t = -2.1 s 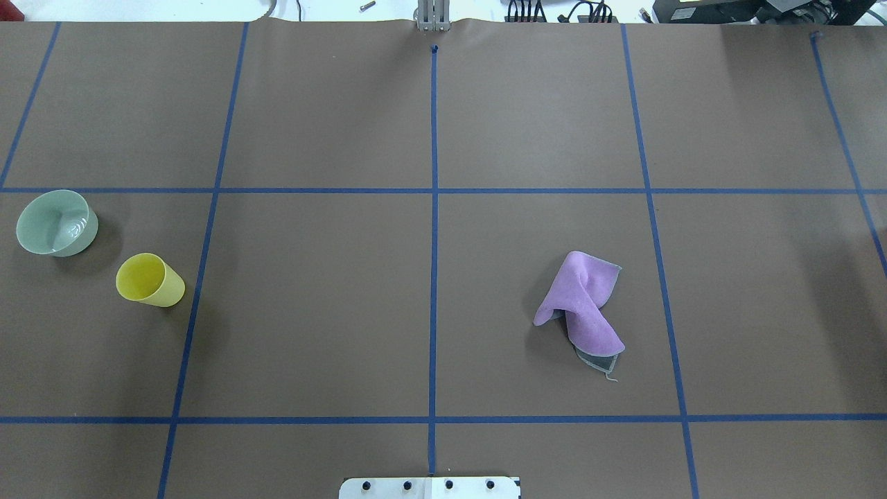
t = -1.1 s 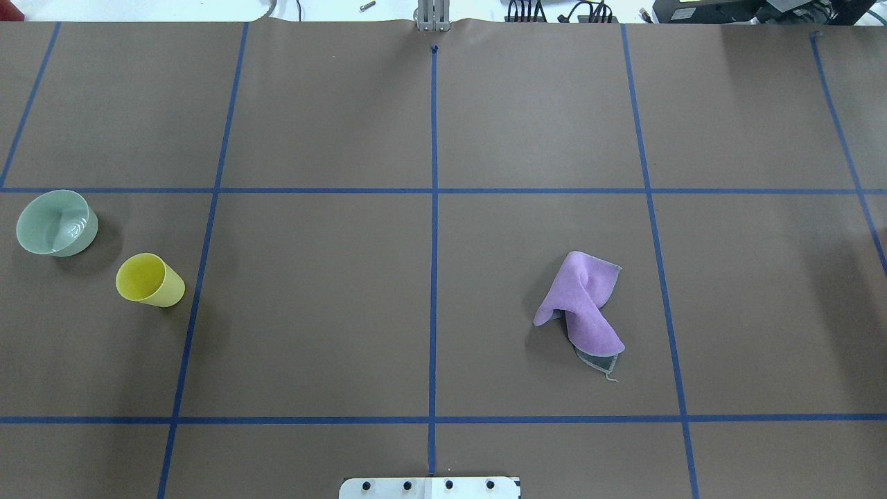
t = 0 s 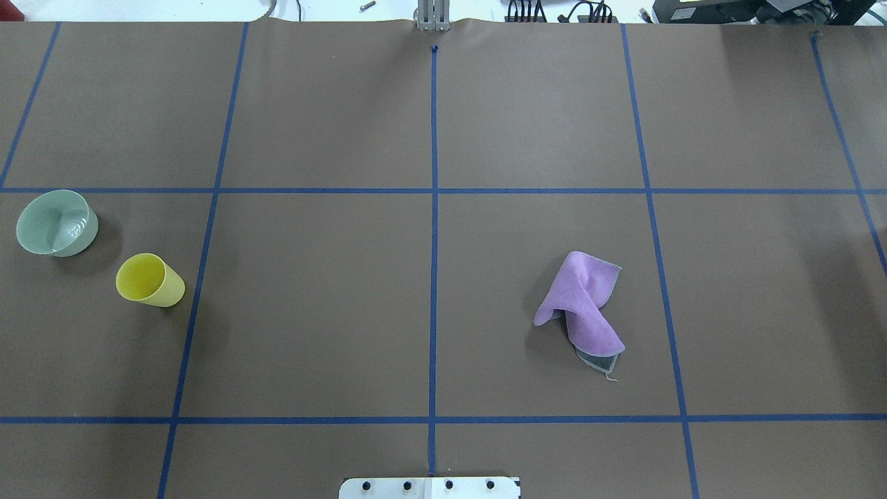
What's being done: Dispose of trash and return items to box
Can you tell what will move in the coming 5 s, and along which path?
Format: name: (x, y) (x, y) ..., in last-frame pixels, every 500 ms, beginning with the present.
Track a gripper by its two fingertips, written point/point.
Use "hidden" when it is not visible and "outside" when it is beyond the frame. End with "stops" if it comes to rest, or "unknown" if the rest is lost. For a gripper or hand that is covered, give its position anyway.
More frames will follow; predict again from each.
left gripper: outside outside outside outside outside outside (8, 219)/(1, 226) (32, 219)/(8, 226) (56, 219)/(15, 226) (50, 221)/(35, 223) (30, 211)/(21, 212)

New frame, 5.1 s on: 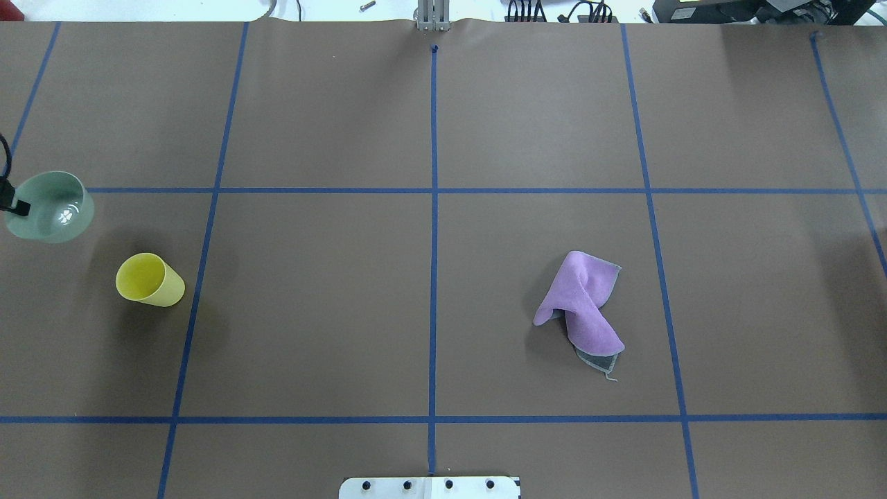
left gripper: (28, 209)/(19, 211) outside outside outside outside outside outside outside outside (36, 184)/(19, 193) (129, 218)/(74, 227)

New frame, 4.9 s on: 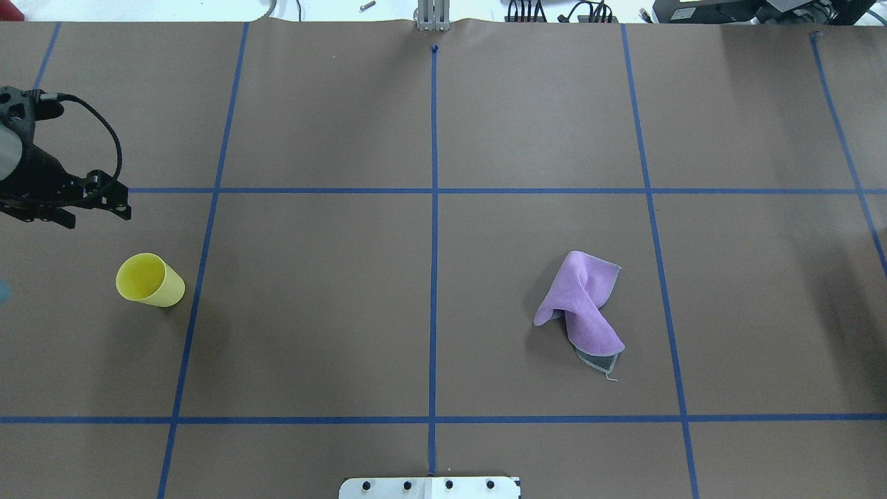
yellow cup: (150, 280) (150, 280) (150, 280) (150, 280) (152, 278) (84, 261) (4, 243) hidden hidden hidden hidden
left gripper: (129, 213)/(73, 223) (130, 240)/(80, 247) (130, 266)/(86, 271) (138, 277)/(105, 280) (133, 276)/(121, 278) outside outside outside outside outside outside

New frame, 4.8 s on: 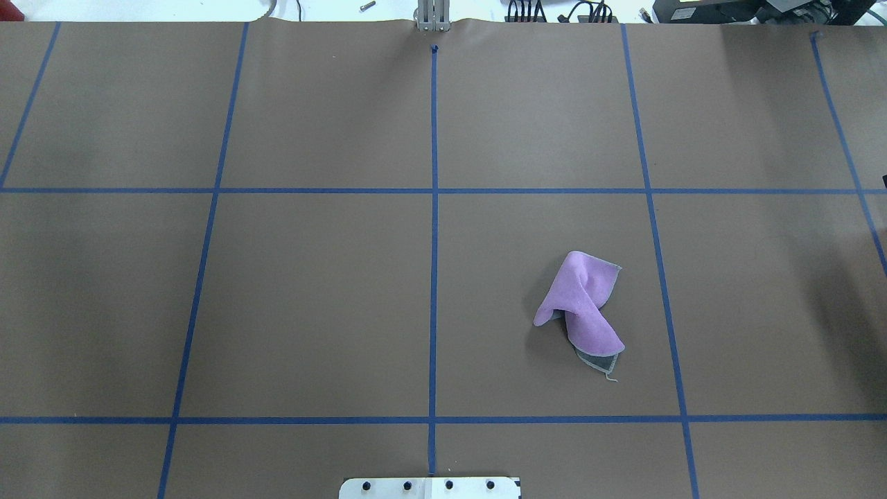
purple cloth: (583, 308) (583, 308) (583, 308) (583, 308) (583, 308) (583, 308) (584, 306) (595, 288) (605, 269) (615, 251) hidden
right gripper: outside (882, 183)/(886, 189) (880, 185)/(886, 190) (877, 183)/(886, 188) (806, 184)/(841, 190) (667, 218)/(719, 224) (565, 280)/(597, 284) (586, 266)/(610, 272) (608, 251)/(622, 260) (629, 237)/(635, 248) outside

